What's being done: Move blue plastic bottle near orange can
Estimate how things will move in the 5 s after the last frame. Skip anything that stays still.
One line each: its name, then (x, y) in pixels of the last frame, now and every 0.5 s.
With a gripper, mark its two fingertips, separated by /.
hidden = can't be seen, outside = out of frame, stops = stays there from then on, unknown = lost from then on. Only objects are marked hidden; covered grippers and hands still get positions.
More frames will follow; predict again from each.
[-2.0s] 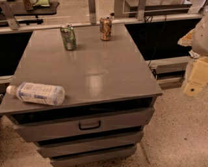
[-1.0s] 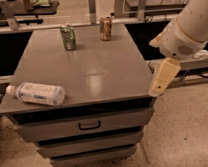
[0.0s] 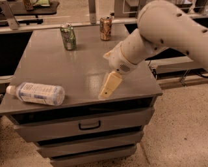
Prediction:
blue plastic bottle: (37, 94) (37, 94) (37, 94) (37, 94) (37, 94) (39, 90) (49, 83) (54, 81) (59, 79) (73, 74) (93, 63)
robot gripper with yellow fingers: (101, 98)/(104, 56) (84, 101)/(91, 62) (68, 104)/(79, 66) (55, 107)/(68, 71) (43, 107)/(57, 77) (47, 99)/(54, 82) (56, 92)/(63, 76) (60, 91)/(68, 75) (65, 89)/(73, 73) (78, 85)/(86, 69) (97, 75)/(107, 60)

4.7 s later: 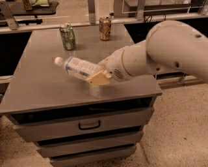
blue plastic bottle: (83, 69) (98, 60) (114, 50) (131, 40) (147, 30) (141, 30) (134, 29) (128, 29) (121, 30) (116, 31) (115, 32)
orange can: (106, 28) (106, 28) (106, 28) (106, 28) (106, 28) (106, 28) (106, 28) (105, 28) (104, 29) (102, 29) (101, 29)
robot gripper with yellow fingers: (87, 81)/(96, 66) (102, 72)/(112, 57) (117, 62)/(125, 48) (132, 50)/(138, 39) (146, 39)/(150, 29) (140, 38)/(144, 28) (133, 36)/(137, 27) (126, 35)/(130, 26) (120, 36)/(123, 26) (115, 36)/(119, 26) (112, 38)/(117, 26)

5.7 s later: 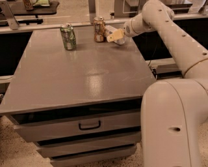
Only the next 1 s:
robot gripper with yellow fingers: (108, 40)/(114, 25) (114, 40)/(120, 25) (120, 40)/(125, 24)

